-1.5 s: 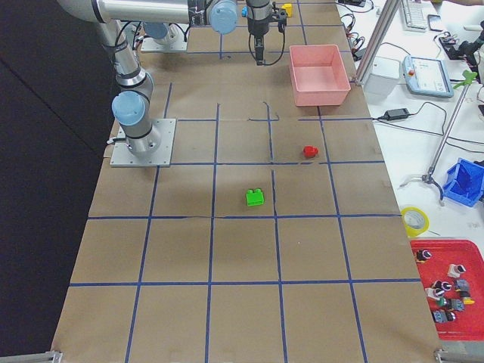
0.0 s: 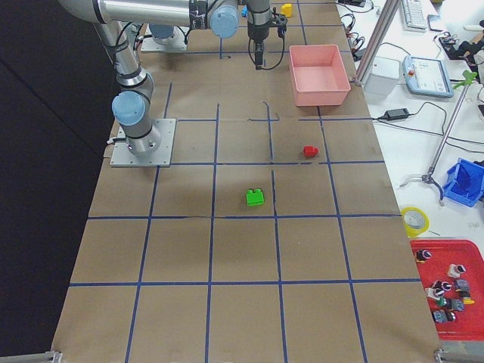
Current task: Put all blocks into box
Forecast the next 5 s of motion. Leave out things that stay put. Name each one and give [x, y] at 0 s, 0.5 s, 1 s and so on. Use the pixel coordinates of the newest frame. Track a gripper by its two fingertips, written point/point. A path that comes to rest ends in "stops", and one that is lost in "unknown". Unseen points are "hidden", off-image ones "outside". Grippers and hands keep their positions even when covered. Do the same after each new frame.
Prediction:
robot's left gripper: outside outside outside outside outside [259, 3]/[252, 9] [257, 10]/[250, 16] [258, 13]/[251, 19] stops
robot's right gripper: [258, 54]/[258, 70] [259, 57]/[259, 72] [261, 81]/[263, 98] [263, 126]/[264, 145] [269, 162]/[272, 182] [266, 184]/[269, 204] [263, 186]/[265, 206] [256, 189]/[259, 208] [253, 190]/[255, 209] [251, 191]/[253, 209] [251, 190]/[253, 203]

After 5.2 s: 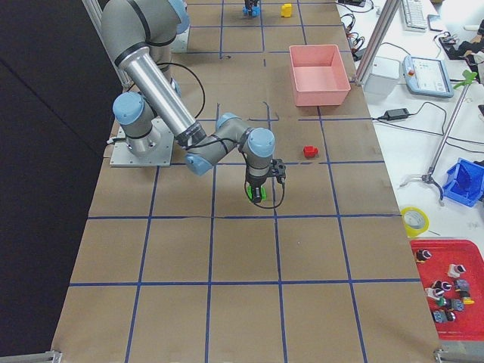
green block: [256, 193] [282, 144] [308, 96] [323, 66] [318, 72] [313, 78] [309, 82] hidden hidden [309, 82] [309, 82]
blue block: [251, 11] hidden hidden hidden hidden hidden hidden hidden [312, 54] [317, 65] [317, 65]
robot's left gripper: [256, 15]/[252, 19] outside/[255, 4] outside outside outside [306, 4]/[307, 9] [310, 23]/[312, 28] [312, 46]/[315, 52] [315, 54]/[318, 60] [320, 34]/[325, 43] outside/[315, 6]
robot's right gripper: [253, 188]/[255, 201] [274, 149]/[279, 160] [305, 84]/[310, 95] [325, 57]/[330, 67] [319, 50]/[325, 62] [320, 55]/[327, 69] [307, 89]/[309, 103] [301, 123]/[300, 138] [309, 138]/[308, 152] [311, 145]/[311, 159] [308, 148]/[308, 157]

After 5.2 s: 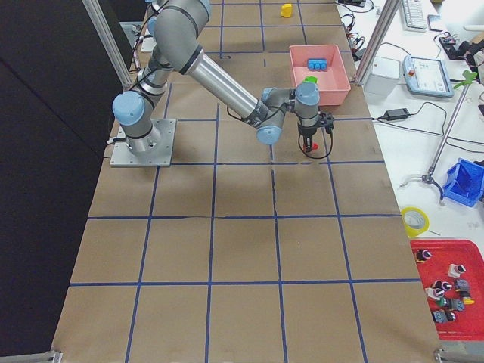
red block: [311, 147] [313, 112] [315, 78] [319, 62] [324, 55] [314, 63] [303, 71] stops
robot's left gripper: outside outside outside outside/[290, 2] [285, 6]/[288, 13] [284, 10]/[287, 16] [285, 12]/[287, 17] [286, 11]/[287, 14] outside outside [307, 5]/[308, 9]
robot's right gripper: [307, 147]/[308, 153] [303, 121]/[303, 127] [303, 78]/[304, 84] [324, 58]/[326, 64] [322, 51]/[326, 63] [317, 55]/[322, 69] [302, 54]/[306, 68] [273, 45]/[275, 58] [259, 43]/[261, 57] stops

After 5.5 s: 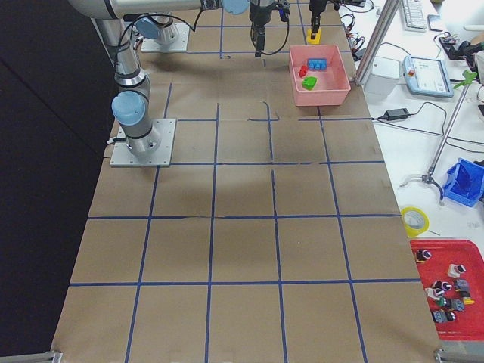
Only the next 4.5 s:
yellow block: [313, 36] [313, 54] [316, 65] [318, 70] stops
robot's left gripper: [313, 35]/[313, 39] [314, 49]/[314, 53] [318, 35]/[319, 45] [306, 6]/[305, 16] outside outside stops

